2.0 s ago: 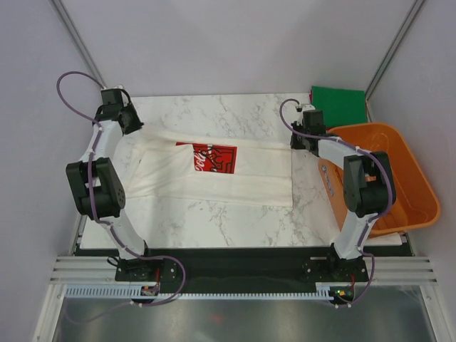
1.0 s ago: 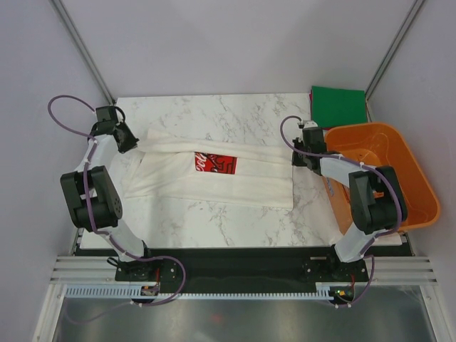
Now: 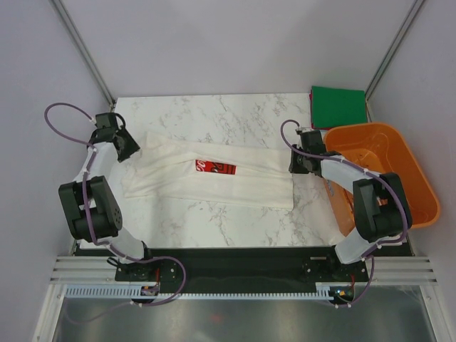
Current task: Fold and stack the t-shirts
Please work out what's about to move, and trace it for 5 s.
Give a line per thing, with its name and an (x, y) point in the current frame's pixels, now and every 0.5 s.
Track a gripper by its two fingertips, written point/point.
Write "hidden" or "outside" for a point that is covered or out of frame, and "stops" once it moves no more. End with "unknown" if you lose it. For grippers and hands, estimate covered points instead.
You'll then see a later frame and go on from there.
robot's left gripper: (130, 155)/(137, 149) (147, 152)/(156, 146) (144, 146)/(153, 139) (139, 153)/(147, 146) (147, 152)/(147, 152) (146, 151)/(146, 151) (145, 154)/(146, 154) (152, 147)/(163, 142) (158, 146)/(170, 143) (168, 145)/(168, 145) (168, 155)/(168, 155)
robot's right gripper: (289, 169)/(292, 169) (254, 157)/(258, 157) (231, 159)/(236, 158) (233, 159)/(237, 158) (235, 160)/(239, 159) (237, 163)/(242, 162) (238, 163)/(243, 162) (240, 165)/(244, 164) (241, 163)/(245, 162) (242, 165)/(247, 163) (244, 168)/(248, 166)

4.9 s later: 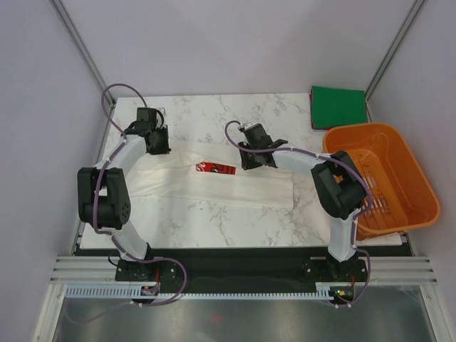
robot's left gripper: (168, 151)/(168, 151) (162, 167)/(162, 167) (161, 178)/(161, 178) (166, 191)/(166, 191) (164, 197)/(167, 197) (158, 187)/(168, 186) (158, 166)/(169, 163) (161, 172)/(170, 170) (157, 172)/(166, 168) (162, 154)/(172, 148) (128, 164)/(136, 156)
robot's right gripper: (243, 166)/(247, 165) (248, 171)/(253, 170) (254, 169)/(258, 168) (272, 170)/(275, 170) (284, 169)/(285, 169) (290, 176)/(290, 176) (293, 177)/(293, 177) (284, 163)/(285, 163) (283, 162)/(283, 162) (287, 150)/(288, 150) (245, 147)/(252, 148)

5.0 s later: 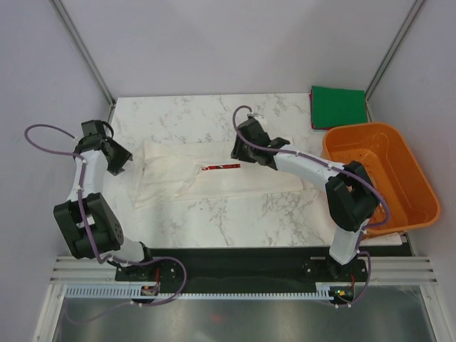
robot's left gripper: (124, 168)/(131, 159) (115, 176)/(121, 164) (119, 177)/(125, 167) (119, 179)/(125, 169) (120, 179)/(126, 170) (121, 180)/(127, 171) (127, 184)/(132, 176) (129, 190)/(133, 184) (138, 199)/(141, 193) stops
robot's right gripper: (232, 154)/(240, 156) (190, 190)/(199, 192) (183, 187)/(191, 190) (180, 189)/(188, 192) (177, 185)/(186, 189) (177, 185)/(186, 189) (183, 192)/(185, 193) (183, 187)/(183, 187) stops

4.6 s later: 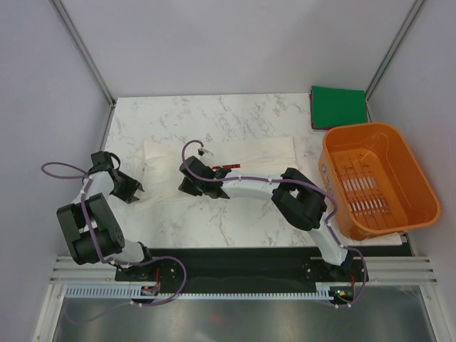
robot's left gripper: (138, 198)/(142, 191) (139, 196)/(141, 192) (139, 190)/(139, 190) (137, 187)/(137, 187) (141, 195)/(141, 195) (145, 204)/(145, 204) (151, 210)/(151, 210) (156, 216)/(156, 216) (155, 220)/(155, 220) (159, 222)/(159, 222) (156, 215)/(156, 215)
robot's right gripper: (181, 188)/(181, 188) (181, 188)/(181, 188) (181, 188)/(181, 188) (184, 190)/(184, 190) (190, 193)/(190, 193) (192, 196)/(192, 196) (195, 196)/(195, 196) (196, 194)/(196, 194) (201, 198)/(201, 198) (202, 199)/(202, 199) (198, 195)/(198, 195)

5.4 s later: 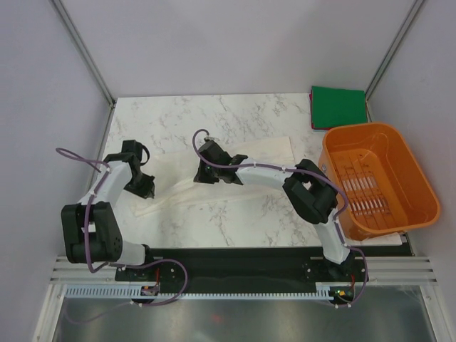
robot's left gripper: (152, 196)/(152, 196) (149, 184)/(149, 184) (140, 181)/(149, 169) (154, 188)/(158, 183) (154, 193)/(158, 190) (146, 195)/(151, 190) (143, 191)/(150, 185) (141, 189)/(148, 182) (147, 184)/(152, 180) (149, 187)/(149, 187) (150, 186)/(150, 186)
robot's right gripper: (196, 180)/(196, 180) (194, 169)/(194, 169) (190, 163)/(196, 164) (196, 171)/(199, 169) (200, 173)/(203, 172) (201, 173)/(204, 172) (198, 172)/(203, 170) (190, 166)/(197, 164) (188, 163)/(195, 162) stops

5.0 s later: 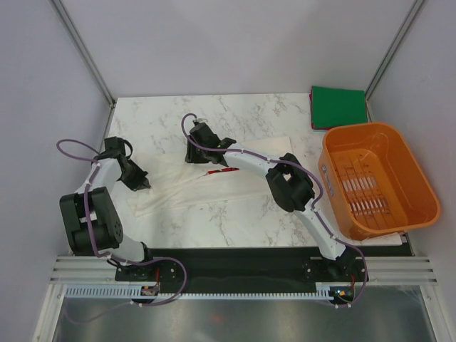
robot's left gripper: (149, 186)/(149, 186) (150, 191)/(150, 191) (153, 186)/(153, 186) (154, 176)/(154, 176) (154, 175)/(154, 175) (153, 174)/(153, 174) (152, 172)/(152, 172) (150, 177)/(150, 177) (149, 177)/(149, 177) (140, 167)/(140, 167) (140, 182)/(140, 182)
robot's right gripper: (187, 160)/(193, 160) (186, 160)/(193, 160) (187, 161)/(194, 160) (188, 156)/(195, 156) (186, 164)/(192, 161) (188, 167)/(192, 162) (185, 167)/(189, 162) (189, 163)/(189, 163) (195, 158)/(195, 157) (203, 149)/(206, 148) (221, 150)/(225, 149)

